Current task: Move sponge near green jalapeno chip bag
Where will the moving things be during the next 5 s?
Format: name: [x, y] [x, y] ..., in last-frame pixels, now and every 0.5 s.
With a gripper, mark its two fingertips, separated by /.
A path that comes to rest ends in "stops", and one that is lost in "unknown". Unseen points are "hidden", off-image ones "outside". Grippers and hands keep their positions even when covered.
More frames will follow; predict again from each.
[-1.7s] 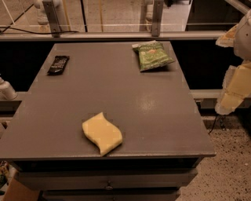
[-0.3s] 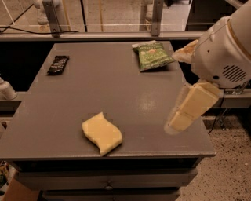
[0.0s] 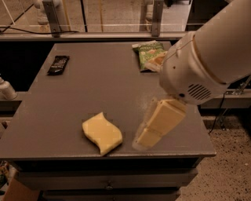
yellow sponge: [102, 133] [102, 133] [102, 133] [102, 133] [102, 133] [102, 133] [102, 132] [102, 130] [101, 126] [96, 116] [91, 110]
robot gripper: [138, 146]/[147, 65] [111, 170]/[120, 88] [102, 177]/[111, 96] [110, 171]/[121, 101] [109, 168]/[122, 105] [105, 168]/[120, 108] [105, 162]/[119, 111] [106, 156]/[118, 114] [106, 151]/[117, 116] [109, 139]/[114, 122] [111, 135]/[111, 129]

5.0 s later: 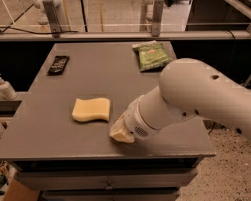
yellow sponge: [91, 110] [91, 110] [91, 110] [91, 110] [91, 110] [91, 110] [91, 110] [89, 111] [95, 108] [105, 102] [115, 95]
robot gripper: [111, 135]/[111, 129] [113, 121]/[113, 116] [115, 106]/[115, 102] [107, 127]/[123, 86] [100, 134]/[123, 83] [95, 134]/[117, 87] [92, 132]/[111, 93] [95, 122]/[105, 101] [102, 117]/[111, 99] [112, 111]/[121, 94] [122, 104]/[130, 87]

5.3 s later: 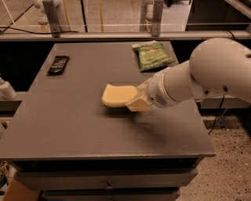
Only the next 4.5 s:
yellow sponge: [121, 96] [140, 91] [158, 82] [165, 77] [168, 75] [168, 74] [166, 73] [164, 74] stops
robot gripper: [127, 105]/[136, 89] [145, 100]/[154, 85] [163, 91]/[171, 77] [170, 86]/[178, 74] [171, 83]/[180, 72] [171, 83]/[180, 72] [169, 82]/[178, 71] [167, 84]/[179, 71] [166, 88]/[185, 69] [166, 91]/[189, 68]

